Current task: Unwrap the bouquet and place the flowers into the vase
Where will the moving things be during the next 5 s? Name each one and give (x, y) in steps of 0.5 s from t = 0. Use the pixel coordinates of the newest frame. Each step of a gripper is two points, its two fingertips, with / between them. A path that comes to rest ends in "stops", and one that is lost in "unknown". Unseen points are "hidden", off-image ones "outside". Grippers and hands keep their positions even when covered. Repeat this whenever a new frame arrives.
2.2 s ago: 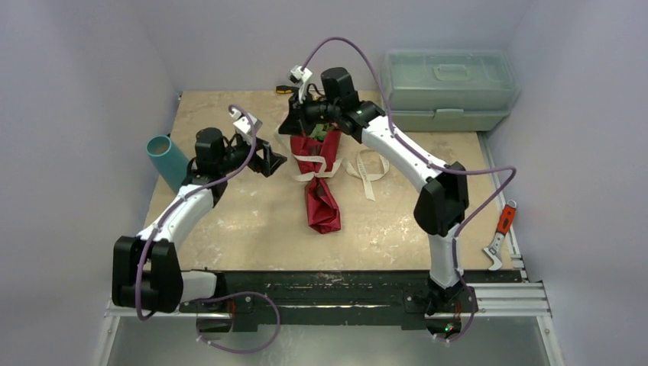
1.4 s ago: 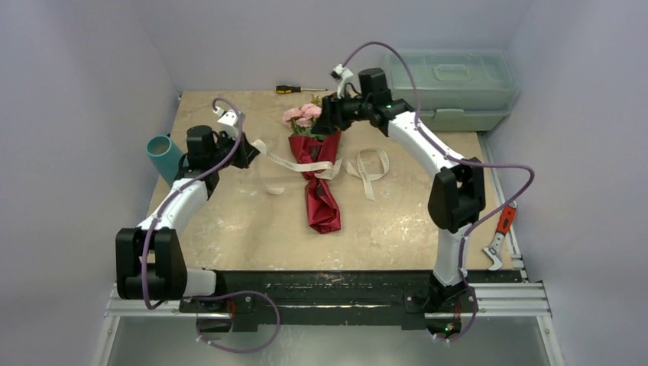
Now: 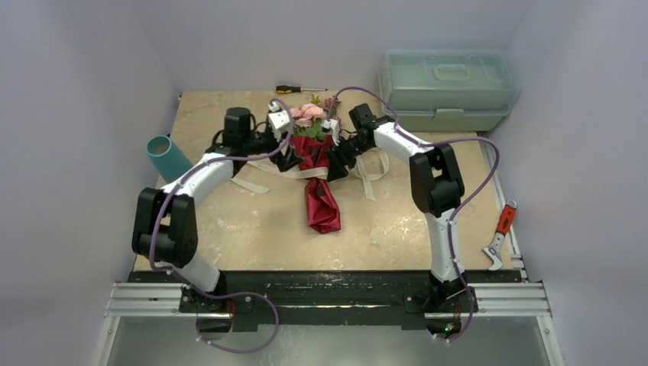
robot's left gripper: (292, 136)/(304, 159) (318, 160)/(322, 186) (316, 166)/(318, 190) (316, 167)/(317, 190) (313, 166)/(315, 189) (313, 166)/(315, 190) (313, 166)/(315, 189) (312, 168)/(313, 192) (314, 169)/(315, 193) (311, 168)/(314, 192) (298, 154)/(304, 173)
robot's right gripper: (327, 180)/(331, 171) (331, 182)/(331, 182) (334, 173)/(334, 173) (343, 172)/(343, 172) (337, 181)/(340, 176) (328, 186)/(333, 177) (332, 184)/(332, 184) (336, 184)/(336, 184) (337, 166)/(337, 166) (338, 180)/(338, 180) (336, 180)/(345, 173)

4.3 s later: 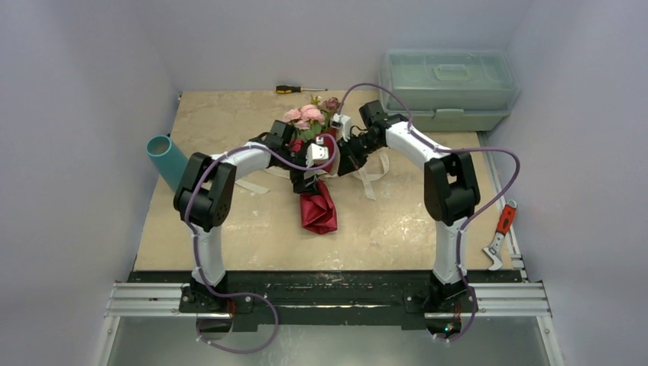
cream ribbon: (319, 173) (318, 175) (318, 177) (319, 177) (320, 177) (320, 177) (321, 176) (322, 175) (331, 169) (341, 162) (352, 158)
robot's left gripper: (314, 169)/(316, 193) (306, 158)/(312, 182) (293, 170)/(296, 184) (294, 177)/(297, 192) (252, 160)/(262, 180) (250, 167)/(256, 177) (246, 154)/(259, 172) (273, 158)/(273, 159) (318, 87)/(318, 87) (325, 83)/(325, 83) (338, 80)/(338, 81)
robot's right gripper: (338, 174)/(338, 174) (338, 180)/(341, 177) (335, 175)/(343, 168) (333, 187)/(341, 182) (334, 181)/(343, 175) (334, 173)/(343, 166) (329, 163)/(340, 154) (321, 152)/(334, 140) (306, 125)/(316, 116) (315, 111)/(328, 105) (324, 112)/(342, 103)

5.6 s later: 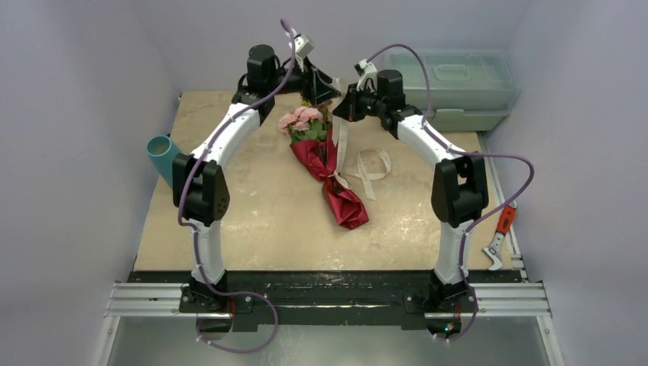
cream ribbon: (354, 159) (357, 163) (357, 163) (357, 164) (357, 164) (354, 156) (329, 158) (303, 170) (298, 177) (302, 184) (306, 185)
robot's left gripper: (333, 81)/(341, 93) (366, 162)/(365, 185) (371, 172)/(370, 190) (388, 167)/(387, 185) (387, 168)/(387, 173) (379, 167)/(379, 167) (274, 107)/(274, 107) (229, 149)/(230, 149) (259, 163)/(267, 174) (307, 179)/(310, 188) (310, 175)/(313, 183)
robot's right gripper: (334, 112)/(334, 111) (340, 124)/(340, 124) (339, 127)/(339, 127) (338, 132)/(338, 132) (341, 131)/(342, 131) (341, 132)/(341, 132) (347, 154)/(347, 154) (360, 170)/(360, 170) (356, 177)/(368, 175) (334, 189)/(345, 186) (361, 173)/(375, 169)

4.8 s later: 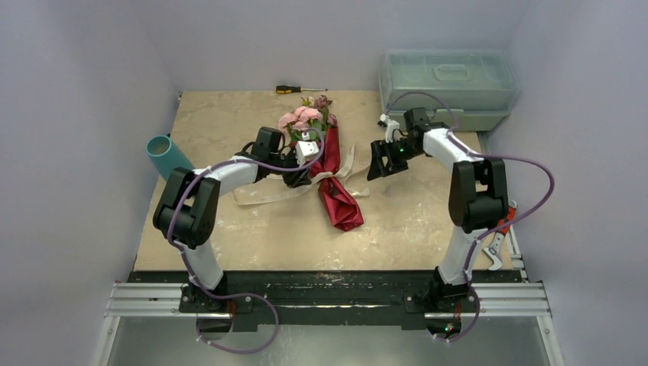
robot's left gripper: (309, 174)/(312, 182) (312, 177)/(315, 185) (315, 179)/(316, 180) (321, 146)/(322, 147) (305, 157)/(312, 171) (323, 170)/(328, 175) (328, 180)/(330, 181) (332, 167)/(332, 167) (311, 166)/(312, 166) (298, 156)/(304, 170) (313, 154)/(316, 170)
robot's right gripper: (366, 179)/(380, 175) (334, 186)/(346, 182) (337, 185)/(337, 184) (337, 185)/(337, 185) (337, 186)/(337, 186) (337, 186)/(337, 186) (337, 187)/(337, 187) (338, 185)/(339, 185) (335, 189)/(342, 186) (335, 179)/(342, 172) (322, 179)/(331, 174)

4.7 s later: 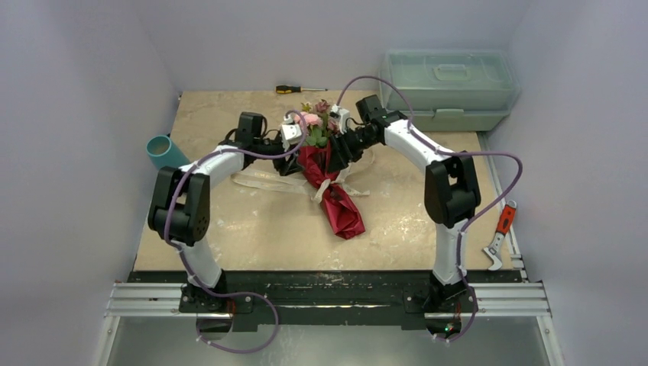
robot's left gripper: (301, 153)/(306, 168) (313, 158)/(315, 175) (310, 158)/(313, 176) (320, 161)/(320, 181) (321, 173)/(320, 181) (319, 176)/(319, 177) (320, 175)/(319, 178) (318, 161)/(314, 179) (330, 179)/(331, 196) (321, 178)/(326, 189) (324, 186)/(326, 191)
robot's right gripper: (327, 172)/(335, 166) (318, 181)/(328, 176) (330, 181)/(341, 178) (330, 185)/(337, 184) (331, 186)/(331, 186) (341, 180)/(341, 180) (342, 186)/(344, 186) (339, 178)/(347, 177) (347, 182)/(355, 181) (342, 193)/(345, 192) (335, 195)/(339, 194)

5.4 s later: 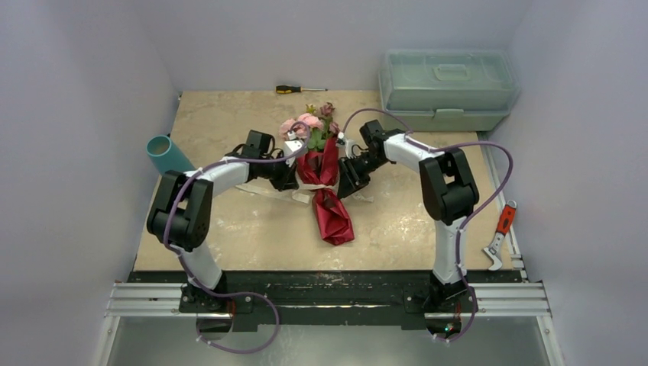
cream ribbon: (304, 190) (315, 186) (315, 187) (315, 187) (315, 187) (317, 185) stops
robot's left gripper: (299, 186)/(299, 186) (300, 170)/(306, 186) (322, 175)/(323, 203) (322, 178)/(322, 206) (323, 176)/(323, 203) (324, 173)/(322, 201) (324, 173)/(322, 200) (332, 162)/(332, 190) (330, 171)/(328, 197) stops
robot's right gripper: (338, 197)/(343, 195) (336, 169)/(338, 168) (331, 180)/(342, 173) (329, 186)/(338, 179) (333, 191)/(333, 191) (346, 163)/(346, 163) (343, 163)/(343, 163) (340, 168)/(341, 168) (343, 156)/(343, 156) (354, 167)/(354, 167) (355, 182)/(355, 182)

